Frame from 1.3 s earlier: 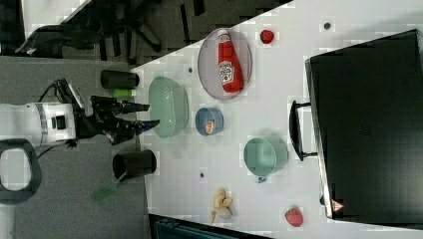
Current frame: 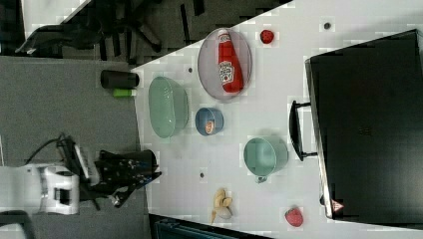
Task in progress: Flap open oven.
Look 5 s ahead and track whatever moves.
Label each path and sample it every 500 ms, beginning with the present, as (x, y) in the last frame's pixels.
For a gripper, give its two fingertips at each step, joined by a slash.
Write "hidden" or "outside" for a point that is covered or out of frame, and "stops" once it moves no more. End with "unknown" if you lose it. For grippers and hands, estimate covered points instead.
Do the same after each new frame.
oven door with black handle: (313, 134) (313, 134) (313, 134) (313, 134) (313, 134) (313, 134) (310, 132) (303, 130) (298, 129) stops
black robot gripper: (156, 165)/(161, 174) (196, 154)/(201, 162) (236, 144)/(242, 149) (262, 140)/(266, 145) (285, 138)/(286, 143) (307, 136)/(306, 140) (306, 132)/(304, 136) (293, 130)/(292, 134) (282, 129)/(282, 133) (283, 132)/(283, 136) (264, 132)/(264, 135)

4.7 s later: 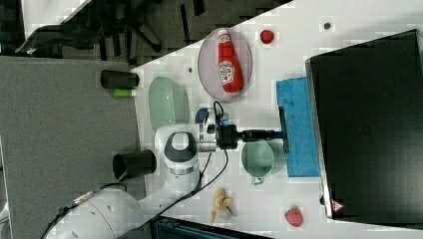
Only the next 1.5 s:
green mug: (263, 159) (263, 164) (263, 169) (264, 174)
black robot gripper: (284, 133)/(284, 137) (247, 130)/(249, 134) (210, 127)/(213, 132) (173, 124)/(177, 130)

